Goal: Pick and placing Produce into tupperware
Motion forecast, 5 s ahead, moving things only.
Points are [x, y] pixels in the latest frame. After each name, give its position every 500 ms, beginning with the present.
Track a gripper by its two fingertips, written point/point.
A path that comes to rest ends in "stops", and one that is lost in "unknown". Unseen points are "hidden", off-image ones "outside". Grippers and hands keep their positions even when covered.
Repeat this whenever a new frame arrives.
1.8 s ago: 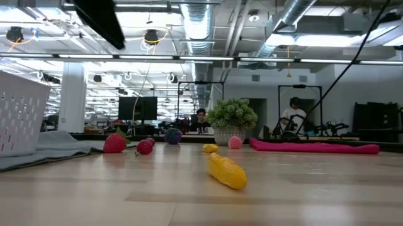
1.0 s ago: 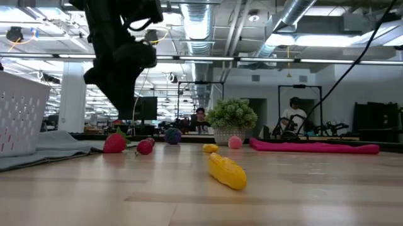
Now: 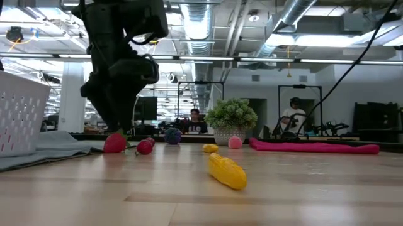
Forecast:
red strawberry: [115, 143] [115, 143] [118, 143] [129, 143] [129, 143] [129, 142] [135, 142] [148, 141] [160, 141] [169, 141] [169, 141]
robot's left gripper: [116, 132]/[126, 131] [111, 143]/[121, 144] [115, 145]/[120, 146] [127, 108]/[129, 106] [123, 133]/[127, 133] [131, 138]/[138, 140] [125, 145]/[131, 150] [130, 146]/[132, 147] [147, 122]/[147, 125] [167, 117]/[176, 119] [167, 135]/[181, 137]

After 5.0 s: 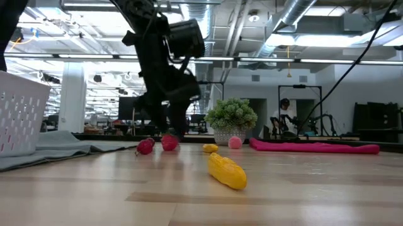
red strawberry: [169, 141] [160, 142] [153, 139] [141, 109] hidden hidden hidden hidden hidden hidden hidden
robot's left gripper: [167, 135]/[181, 137] [154, 145]/[166, 150] [154, 147]/[158, 149] [144, 114]/[144, 116] [62, 74]/[51, 75] outside outside [95, 52]/[95, 56] [156, 8]/outside outside [133, 10]/[133, 4]
robot's right gripper: outside outside outside outside outside outside outside outside outside [304, 19]/[305, 23] [223, 73]/[229, 79]

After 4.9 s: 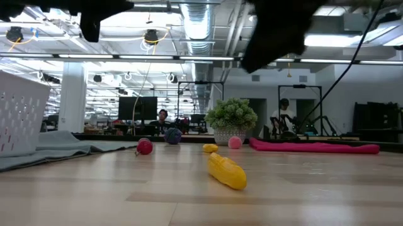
small yellow corn: [210, 148] [210, 148] [210, 148] [215, 148] [211, 141] [145, 86] [64, 22] hidden hidden hidden hidden
robot's left gripper: [133, 2]/outside [133, 13]/[133, 8] [133, 11]/[133, 6] [132, 4]/outside [131, 3]/outside outside outside outside outside outside outside
robot's right gripper: [239, 72]/[244, 76] [210, 90]/[218, 96] [202, 120]/[217, 128] [203, 152]/[216, 153] [206, 149]/[209, 149] [126, 74]/[130, 77] [29, 30]/[35, 37] outside outside/[3, 59] [120, 48]/[132, 62] [221, 36]/[223, 39]

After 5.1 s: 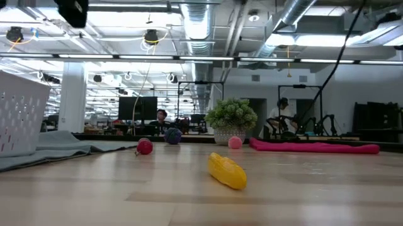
red cherry: [145, 147] [145, 147] [145, 147] [145, 147] [145, 147] [145, 147] [145, 146] [100, 82] hidden hidden hidden
robot's left gripper: outside [149, 28]/[150, 23] [165, 78]/[166, 75] [148, 129]/[156, 124] [140, 137]/[148, 136] [139, 152]/[146, 151] [146, 149]/[147, 149] [106, 90]/[107, 90] outside outside [80, 84]/[76, 87]
robot's right gripper: [236, 2]/[238, 9] outside outside outside outside outside outside outside outside outside outside

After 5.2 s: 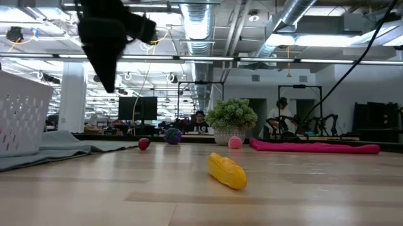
dark red cherry: [144, 144] [144, 144] [144, 144] [152, 144] [160, 144] [165, 144] stops
grey cloth: [55, 149] [55, 149] [57, 150] [64, 150] stops
robot's left gripper: [110, 91]/[109, 93] [125, 118]/[124, 122] [127, 145]/[124, 150] [137, 144]/[135, 146] [152, 144]/[151, 147] [156, 148]/[156, 150] [147, 119]/[147, 119] [162, 119]/[161, 120] [156, 144]/[154, 149] [152, 136]/[152, 136] [175, 129]/[176, 130]

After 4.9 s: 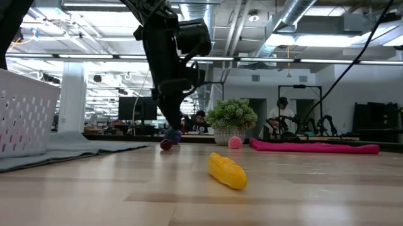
dark red cherry: [166, 144] [166, 144] [166, 144] [166, 144] [164, 144] [160, 144] [156, 143] [153, 143] [153, 143] [153, 142] [147, 141]
robot's left gripper: [176, 129]/[176, 129] [171, 132]/[179, 132] [163, 139]/[175, 139] [168, 139]/[180, 139] [164, 149]/[170, 150] [155, 132]/[155, 132] [158, 93]/[158, 93] [138, 130]/[138, 136] [144, 139]/[146, 143] [148, 145]/[150, 147] [137, 131]/[137, 131]

